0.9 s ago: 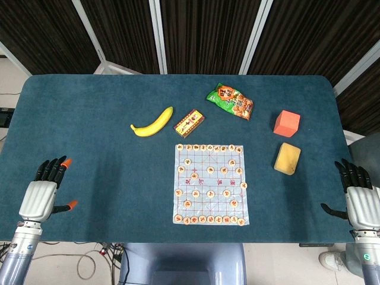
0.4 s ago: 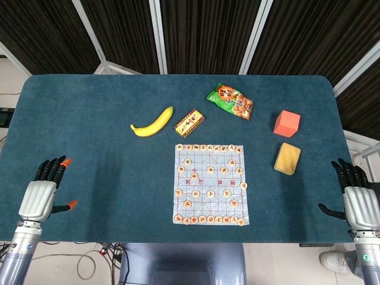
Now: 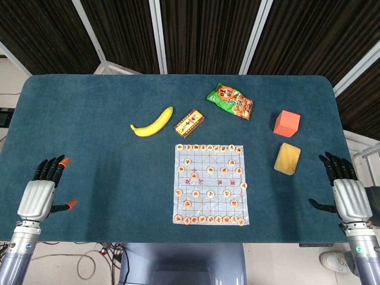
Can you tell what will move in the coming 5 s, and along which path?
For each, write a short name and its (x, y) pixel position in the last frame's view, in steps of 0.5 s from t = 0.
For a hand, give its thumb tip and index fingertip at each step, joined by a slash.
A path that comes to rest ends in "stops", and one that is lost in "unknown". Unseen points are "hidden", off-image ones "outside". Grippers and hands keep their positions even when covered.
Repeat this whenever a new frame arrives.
right robot hand: (309, 199)/(319, 156) (273, 183)/(272, 153) (240, 192)/(236, 169) (221, 200)/(219, 183) (222, 199)/(221, 186) (225, 197)/(225, 186) stops

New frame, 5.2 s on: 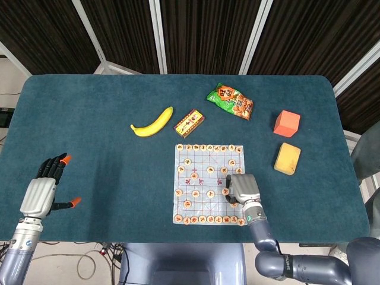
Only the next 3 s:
round wooden Chinese chess piece with red character: (226, 191) (226, 184) stops
right robot hand: (226, 196)/(227, 187) (226, 189)/(228, 180) (226, 189)/(228, 180) (227, 189)/(228, 179) (228, 189)/(227, 175) (233, 183)/(232, 162) (270, 186)/(275, 150)

